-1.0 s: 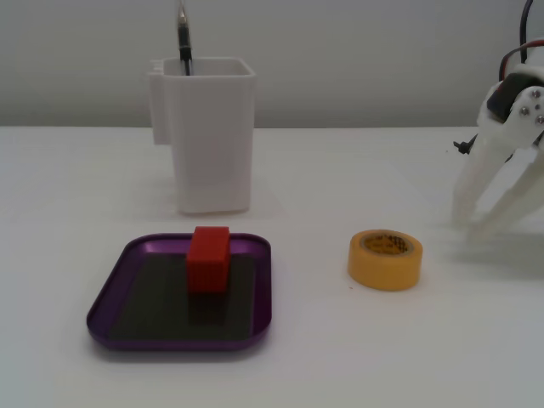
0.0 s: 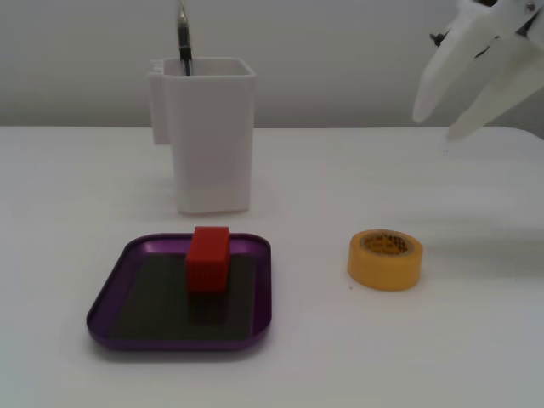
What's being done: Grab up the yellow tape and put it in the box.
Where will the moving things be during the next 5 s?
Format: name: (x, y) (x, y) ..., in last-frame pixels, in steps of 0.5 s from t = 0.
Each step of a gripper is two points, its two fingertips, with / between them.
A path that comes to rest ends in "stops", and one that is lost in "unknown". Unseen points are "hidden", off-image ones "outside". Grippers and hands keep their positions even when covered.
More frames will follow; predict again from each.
yellow tape roll: (385, 259) (385, 259) (385, 259) (386, 185) (362, 174) (231, 266) (188, 295) (184, 307) stops
white robot gripper: (418, 120)/(450, 138) (397, 226)/(445, 216) (391, 263)/(440, 266) (399, 191)/(431, 194) (377, 176)/(403, 182) (248, 268)/(276, 272) (202, 294)/(236, 296) (210, 280)/(260, 277) (341, 162)/(388, 176) (473, 44)/(515, 75) (462, 94)/(494, 132)

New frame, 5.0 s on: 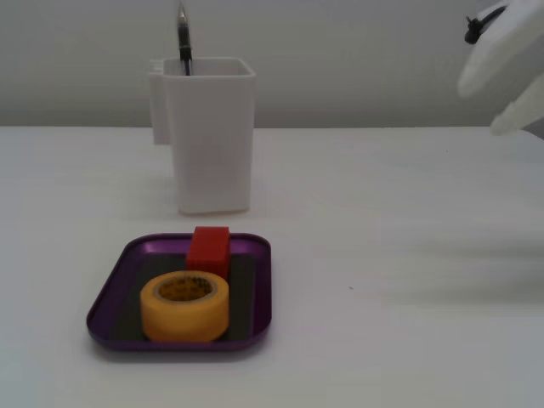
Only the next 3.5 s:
white robot gripper: (462, 94)/(494, 132) (426, 179)/(466, 207) (423, 212)/(467, 239) (453, 224)/(466, 240) stops

